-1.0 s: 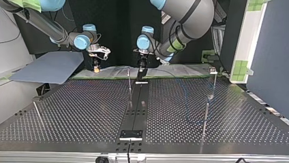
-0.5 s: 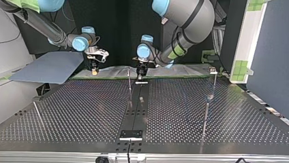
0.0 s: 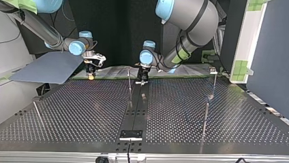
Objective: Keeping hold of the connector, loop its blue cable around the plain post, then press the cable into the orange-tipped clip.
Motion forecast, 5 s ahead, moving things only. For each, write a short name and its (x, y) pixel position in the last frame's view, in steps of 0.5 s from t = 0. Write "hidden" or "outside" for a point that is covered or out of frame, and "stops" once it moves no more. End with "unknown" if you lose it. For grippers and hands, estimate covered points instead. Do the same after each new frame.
blue cable with connector: (176, 92) (175, 93) (175, 93) (175, 91) (176, 86) (176, 84) stops
robot's left gripper: (143, 85) (144, 87) (144, 85) (142, 80) (135, 74) (137, 65) (134, 67) (134, 68) (133, 67) (133, 67) (136, 67)

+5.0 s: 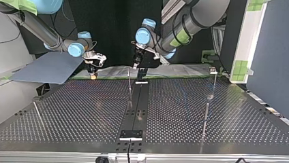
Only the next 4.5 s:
robot's left gripper: (136, 67) (146, 64) (151, 57) (156, 49) (161, 40) stops

